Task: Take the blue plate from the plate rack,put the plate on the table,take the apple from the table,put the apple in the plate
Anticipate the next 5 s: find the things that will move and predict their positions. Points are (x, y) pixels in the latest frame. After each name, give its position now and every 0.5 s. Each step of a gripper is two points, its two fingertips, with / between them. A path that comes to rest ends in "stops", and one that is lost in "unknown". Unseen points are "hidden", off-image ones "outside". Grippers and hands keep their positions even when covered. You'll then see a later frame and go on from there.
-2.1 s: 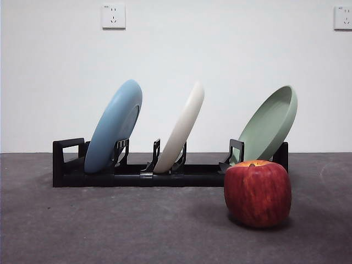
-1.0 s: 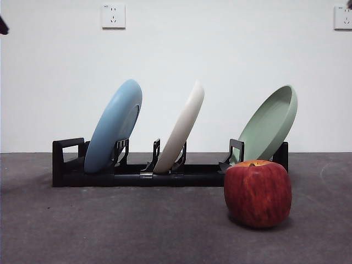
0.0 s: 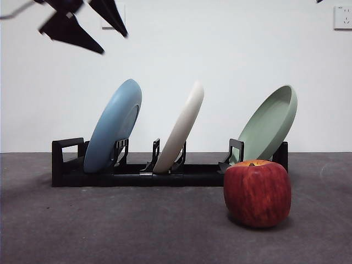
blue plate: (113, 127) (113, 126) (121, 88) (73, 3) (76, 43) (91, 159) (111, 207) stops
left gripper: (103, 53)/(127, 36) (117, 97)/(144, 90) (132, 56)/(145, 58) outside (102, 11)/(108, 15) (125, 151)/(133, 157) (147, 215)/(153, 223) outside outside outside outside
right gripper: outside outside outside outside outside outside outside (321, 24)/(351, 41) (205, 82)/(259, 96) (219, 183)/(278, 174) (233, 187)/(277, 175)

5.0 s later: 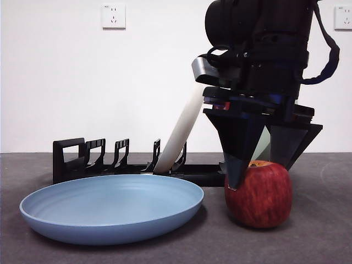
red apple: (257, 194) (252, 168) (163, 98) (114, 172) (120, 182) (117, 182) stops
right gripper: (233, 189)/(277, 176) (228, 158)/(272, 150) (143, 80)/(191, 90) (90, 166)/(139, 156) (97, 166)/(152, 158) (143, 39)/(189, 41) outside outside (265, 23)/(269, 28) stops

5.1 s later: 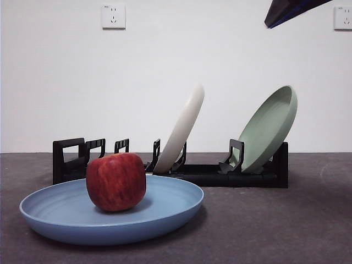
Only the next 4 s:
right gripper: (265, 23)/(269, 28) (266, 23)/(270, 28) (301, 13)/(305, 18) outside outside outside outside outside outside

